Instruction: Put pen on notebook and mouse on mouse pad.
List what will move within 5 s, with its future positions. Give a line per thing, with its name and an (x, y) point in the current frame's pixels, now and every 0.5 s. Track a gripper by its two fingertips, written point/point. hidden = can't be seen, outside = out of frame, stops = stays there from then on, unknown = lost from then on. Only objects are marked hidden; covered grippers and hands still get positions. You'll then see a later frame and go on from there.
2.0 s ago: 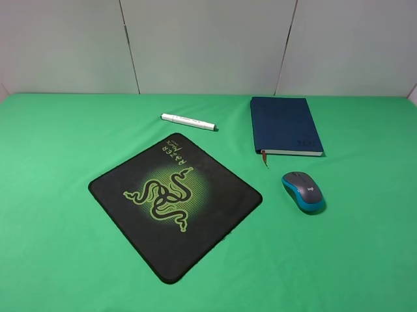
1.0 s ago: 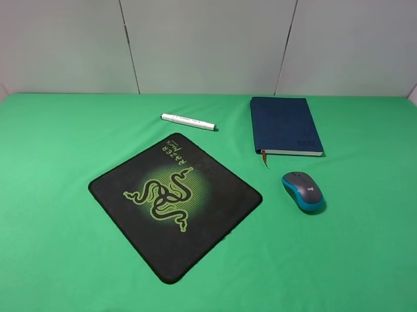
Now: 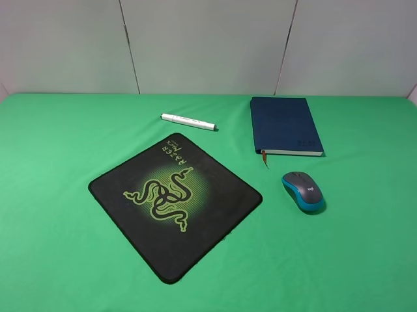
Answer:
gray and teal mouse: (303, 192) (303, 192) (303, 192) (303, 192) (303, 192) (303, 192) (303, 192) (303, 192) (312, 186) (296, 171) (265, 155)
black robot gripper: outside (363, 157)/(415, 154) (309, 177)/(367, 164) (294, 193)/(342, 175) (286, 200)/(329, 182) (286, 203)/(325, 184) (287, 204)/(323, 186) (290, 203)/(317, 187) (299, 195)/(324, 180) (283, 180)/(309, 165) (251, 166)/(277, 149)

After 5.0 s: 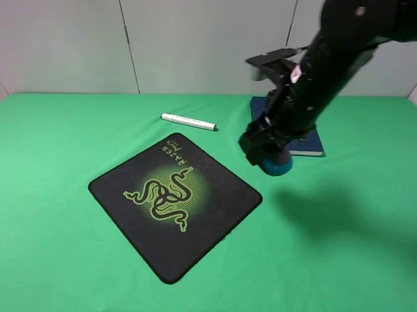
gray and teal mouse: (269, 154) (219, 169) (175, 181) (172, 184) stops
black robot gripper: (255, 164)/(281, 148) (206, 180)/(230, 162) (164, 193)/(185, 175) (162, 195)/(184, 177) (158, 200)/(188, 171) (160, 204)/(191, 171) (154, 176)/(186, 140) (173, 137)/(203, 110) (176, 128)/(203, 105) (181, 129)/(206, 109) (187, 131)/(209, 114)

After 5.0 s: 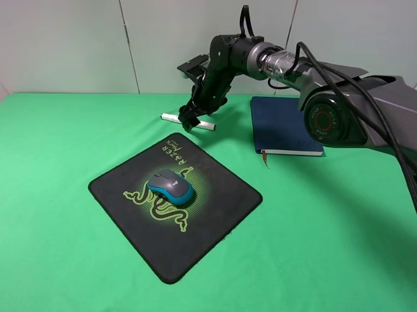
white marker pen: (189, 122) (190, 120) (195, 119) (199, 113) (219, 95) (255, 98) (290, 110) (288, 117) (286, 121) stops
black robot gripper: (188, 131)/(209, 114) (194, 127)/(199, 121) (197, 126)/(201, 120) (200, 120)/(204, 113) (218, 100)/(224, 94) (253, 104)/(259, 97) (288, 116)/(294, 111) (287, 123)/(293, 119) (277, 129)/(303, 121) (272, 133)/(307, 123) (274, 125)/(312, 117)

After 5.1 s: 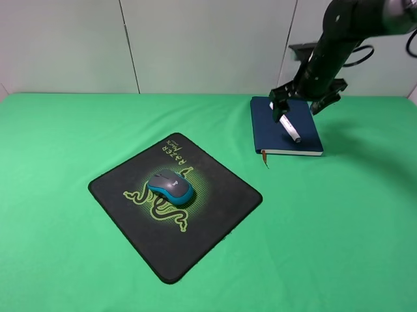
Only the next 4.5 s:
black robot gripper: (276, 122)/(314, 114) (304, 113)/(350, 105) (335, 135)/(387, 124) (367, 162)/(416, 151) outside outside outside outside outside outside

